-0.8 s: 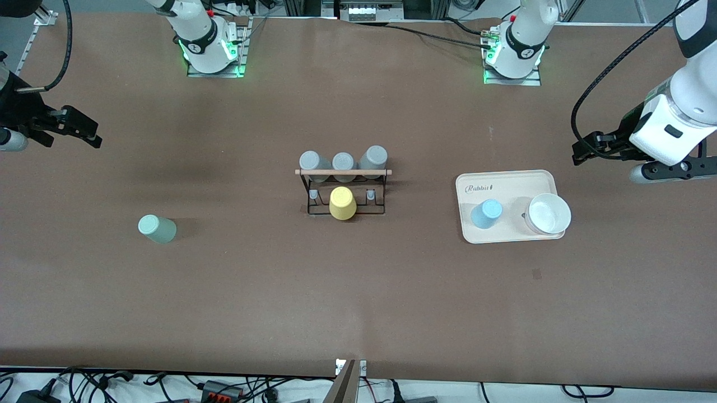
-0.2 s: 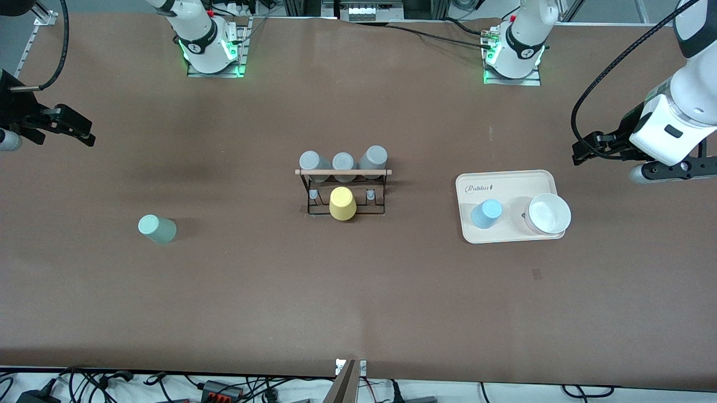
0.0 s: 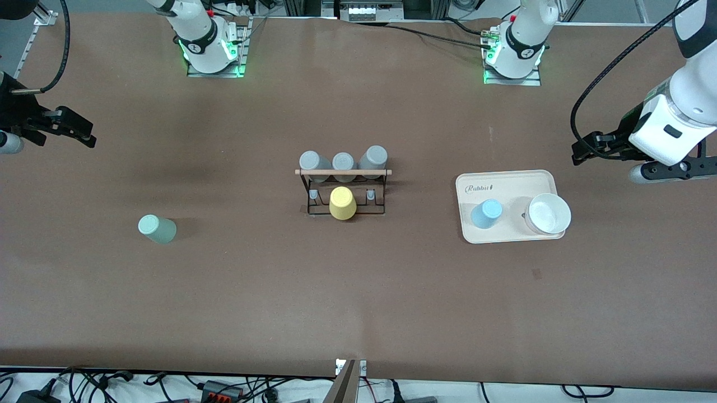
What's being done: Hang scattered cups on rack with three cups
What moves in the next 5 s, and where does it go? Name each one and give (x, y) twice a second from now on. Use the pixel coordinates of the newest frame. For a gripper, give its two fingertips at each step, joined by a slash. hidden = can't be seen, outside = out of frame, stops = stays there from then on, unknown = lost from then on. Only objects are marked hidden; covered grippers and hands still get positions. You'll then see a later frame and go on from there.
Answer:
mint green cup: (157, 228) (157, 228) (157, 228) (157, 228) (157, 228) (157, 228) (157, 228) (157, 228) (157, 229) (159, 233) (177, 227)
light blue cup: (486, 214) (486, 214) (486, 214) (486, 214) (485, 215) (483, 218) (480, 221) (447, 219) (400, 212) (383, 200) (374, 194)
robot's left gripper: (575, 161)/(619, 157) (550, 179)/(590, 176) (491, 214)/(524, 213) (477, 212)/(508, 210) (474, 212)/(503, 210) (479, 213)/(499, 212) (479, 218)/(501, 217) (440, 218)/(460, 212) (395, 216)/(412, 201) (378, 205)/(395, 191) (369, 197)/(386, 184)
robot's right gripper: (46, 142)/(91, 144) (46, 141)/(92, 143) (46, 141)/(92, 143) (48, 141)/(94, 143) (49, 143)/(95, 146) (76, 178)/(117, 180) (106, 219)/(141, 219) (127, 225)/(159, 224) (134, 221)/(163, 221) (139, 224)/(160, 223) (154, 221)/(177, 219)

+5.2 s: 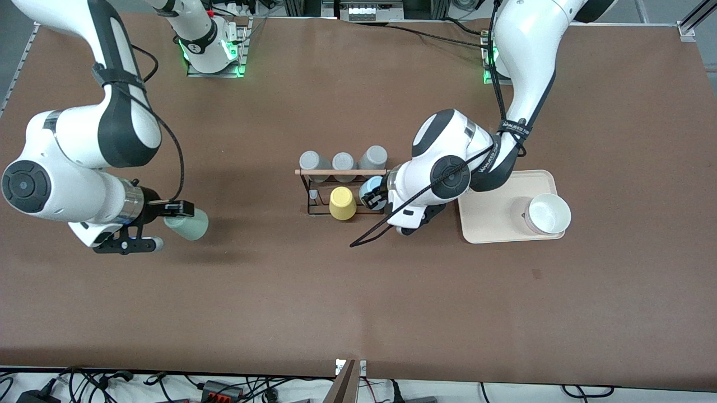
mint green cup: (187, 223) (253, 207) (297, 204) (308, 200) stops
robot's left gripper: (367, 196)/(385, 184) (371, 204)/(394, 188) (445, 227)/(473, 209) (525, 191)/(562, 177) (522, 164)/(560, 156) (546, 165)/(585, 160) (545, 165)/(584, 162) (542, 161)/(584, 159) (536, 150)/(580, 149) (541, 148)/(585, 147) (545, 149)/(589, 147)
robot's right gripper: (167, 213)/(190, 212) (236, 193)/(260, 196) (281, 187)/(304, 192) (293, 184)/(315, 189) (297, 184)/(319, 189) (299, 189)/(320, 194) (292, 192)/(325, 197) (220, 207)/(256, 215) (146, 201)/(183, 210) (90, 174)/(132, 182) (74, 157)/(116, 163)

